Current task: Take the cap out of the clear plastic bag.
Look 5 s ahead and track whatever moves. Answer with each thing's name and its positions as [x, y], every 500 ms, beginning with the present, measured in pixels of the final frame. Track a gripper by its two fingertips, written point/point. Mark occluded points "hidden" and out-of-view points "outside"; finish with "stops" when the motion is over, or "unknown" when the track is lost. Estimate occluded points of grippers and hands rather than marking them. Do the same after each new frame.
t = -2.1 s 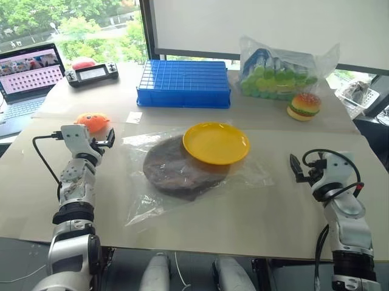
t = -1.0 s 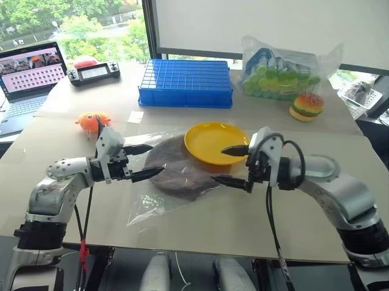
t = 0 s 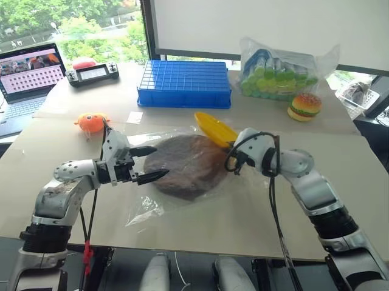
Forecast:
yellow plastic plate: [219, 130] [270, 135] [332, 141] [333, 142] [333, 143] [336, 144] [336, 144] [338, 145] [336, 144] stops
toy hamburger: [305, 107] [313, 107] [322, 105] [322, 106] [323, 106] [325, 107] [326, 108] [329, 109] [326, 107] stops
left gripper: [157, 149]/[170, 171] [159, 150]/[170, 172] [159, 151]/[170, 173] [160, 153]/[171, 175] [166, 159]/[174, 183] [178, 170]/[182, 196] [177, 167]/[180, 192] [169, 142]/[174, 163] [165, 134]/[175, 151] [169, 144]/[175, 162] [171, 162]/[169, 184]
right gripper: [226, 149]/[229, 144] [265, 147]/[268, 143] [314, 145]/[316, 141] [291, 140]/[305, 134] [264, 145]/[283, 134] [245, 168]/[256, 150] [242, 183]/[251, 160] [240, 195]/[251, 170] [241, 200]/[253, 176] stops

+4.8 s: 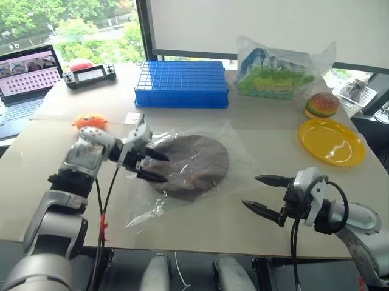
brown cap: [186, 167] [190, 167] [190, 167] [191, 165] [187, 155] [192, 157] [193, 150] [194, 141] [196, 141] [206, 143] [188, 158]
clear plastic bag: [192, 169] [196, 168] [197, 166] [197, 163] [195, 156] [198, 157] [198, 151] [202, 139] [206, 135] [222, 139] [198, 158]
toy hamburger: [322, 106] [326, 109] [323, 110] [324, 110] [324, 109] [327, 110] [329, 110] [325, 108] [325, 108] [326, 108] [328, 109]
left gripper: [170, 160]/[168, 181] [174, 166]/[171, 189] [174, 177]/[175, 184] [176, 178]/[177, 180] [168, 165]/[168, 167] [170, 164]/[170, 167] [169, 152]/[168, 154] [176, 144]/[177, 147] [179, 142]/[181, 145] [186, 134]/[188, 138] [165, 156]/[165, 161]
right gripper: [241, 201]/[254, 178] [242, 200]/[255, 177] [242, 199]/[256, 177] [242, 197]/[256, 176] [246, 184]/[261, 164] [250, 178]/[266, 161] [250, 179]/[266, 163] [245, 179]/[261, 163] [240, 179]/[255, 164] [241, 178]/[256, 164] [246, 186]/[260, 167]

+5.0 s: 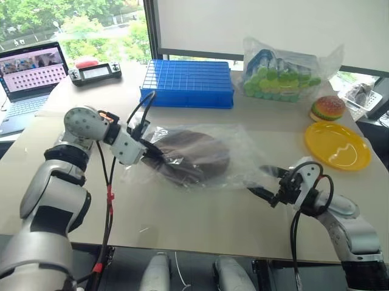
yellow plastic plate: [337, 145] [337, 145] [336, 145] [337, 144] [336, 145] [343, 148] stops
brown cap: [188, 158] [182, 162] [180, 160] [180, 159] [182, 160] [187, 161] [187, 161] [189, 161] [190, 161] [182, 154] [176, 145]
clear plastic bag: [198, 158] [191, 161] [189, 159] [189, 160] [191, 161] [198, 161] [198, 161] [198, 162] [197, 162] [187, 157] [180, 149]
left gripper: [165, 156]/[165, 161] [163, 164]/[157, 174] [168, 140]/[164, 158] [186, 150]/[181, 173] [212, 166]/[209, 192] [219, 141]/[215, 168] [246, 156]/[244, 185] [250, 167]/[247, 194] [243, 175]/[241, 187] [224, 179]/[223, 182] [202, 177]/[201, 179]
right gripper: [246, 186]/[260, 167] [248, 189]/[261, 170] [251, 187]/[264, 169] [255, 190]/[269, 172] [256, 192]/[270, 172] [259, 191]/[274, 170] [271, 192]/[288, 173] [274, 193]/[291, 174] [273, 191]/[292, 173] [272, 188]/[291, 171] [268, 184]/[287, 167]

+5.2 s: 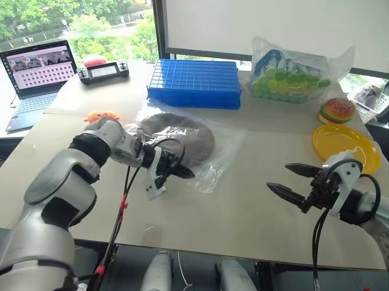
yellow plastic plate: [346, 149] [346, 149] [346, 149] [346, 150] [344, 149] [337, 145] [339, 145] [340, 146] stops
brown cap: [175, 142] [167, 145] [160, 147] [160, 145] [158, 144] [154, 145] [156, 145] stops
clear plastic bag: [180, 146] [170, 152] [161, 156] [161, 153] [160, 153] [156, 153] [157, 154] stops
toy hamburger: [337, 112] [337, 112] [337, 112] [337, 112] [334, 112] [328, 109] [329, 109] [330, 109] stops
orange toy fish: [102, 120] [102, 119] [101, 116] [101, 113] [100, 113] [94, 116] [95, 115] [96, 114] stops
left gripper: [195, 175]/[194, 177] [166, 183]/[165, 186] [140, 184]/[138, 188] [136, 170]/[130, 183] [127, 161]/[123, 181] [156, 147]/[154, 166] [151, 124]/[149, 139] [146, 101]/[144, 112] [144, 83]/[143, 91] [148, 79]/[146, 87] [130, 98]/[134, 104]
right gripper: [266, 183]/[284, 165] [260, 182]/[275, 164] [252, 182]/[265, 163] [247, 180]/[261, 162] [246, 180]/[259, 162] [246, 176]/[261, 159] [245, 170]/[262, 155] [245, 164]/[264, 152] [249, 152]/[272, 140] [232, 144]/[259, 130] [232, 142]/[257, 130]

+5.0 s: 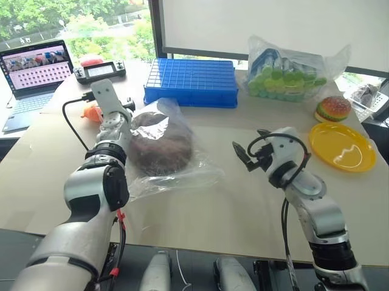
yellow plastic plate: [342, 147] [327, 139] [332, 142] [335, 144] stops
brown cap: [159, 145] [148, 146] [154, 145] [158, 143] [159, 139] stops
clear plastic bag: [160, 153] [150, 155] [155, 151] [158, 147] [163, 140] [161, 140] [160, 139] [161, 139] [163, 138] [163, 138] [161, 136]
toy hamburger: [333, 110] [317, 103] [322, 106] [325, 108] stops
orange toy fish: [98, 113] [83, 119] [90, 117] [93, 116] stops
left gripper: [130, 98]/[134, 104] [149, 110]/[162, 122] [153, 133]/[158, 146] [158, 145]/[160, 153] [162, 148]/[161, 150] [164, 144]/[163, 146] [165, 140]/[164, 142] [164, 136]/[163, 138] [162, 133]/[161, 134] [163, 130]/[162, 132] [165, 126]/[164, 128]
right gripper: [232, 142]/[257, 130] [231, 142]/[257, 129] [218, 153]/[240, 138] [203, 169]/[220, 150] [186, 181]/[199, 159] [177, 189]/[190, 168] [172, 190]/[186, 171] [180, 164]/[195, 145] [187, 137]/[205, 119] [190, 122]/[209, 103] [171, 160]/[183, 140]

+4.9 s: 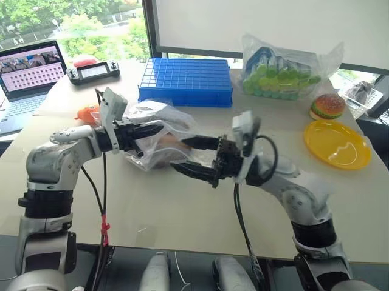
brown cap: [159, 136] [160, 136] [160, 136] [161, 136] [161, 136] [159, 136] [159, 135] [158, 134] [159, 134] [164, 135] [171, 137]
left gripper: [163, 126]/[163, 128] [169, 126]/[168, 128] [170, 130]/[170, 132] [171, 129]/[170, 130] [170, 130]/[170, 132] [170, 127]/[169, 129] [171, 127]/[170, 129] stops
right gripper: [170, 164]/[181, 141] [176, 146]/[192, 136] [177, 139]/[192, 132] [174, 147]/[191, 139] [178, 158]/[193, 147] [173, 160]/[187, 150] [171, 156]/[182, 149] [168, 150]/[179, 148] [171, 147]/[176, 146] [179, 149]/[182, 147] [184, 155]/[185, 153]

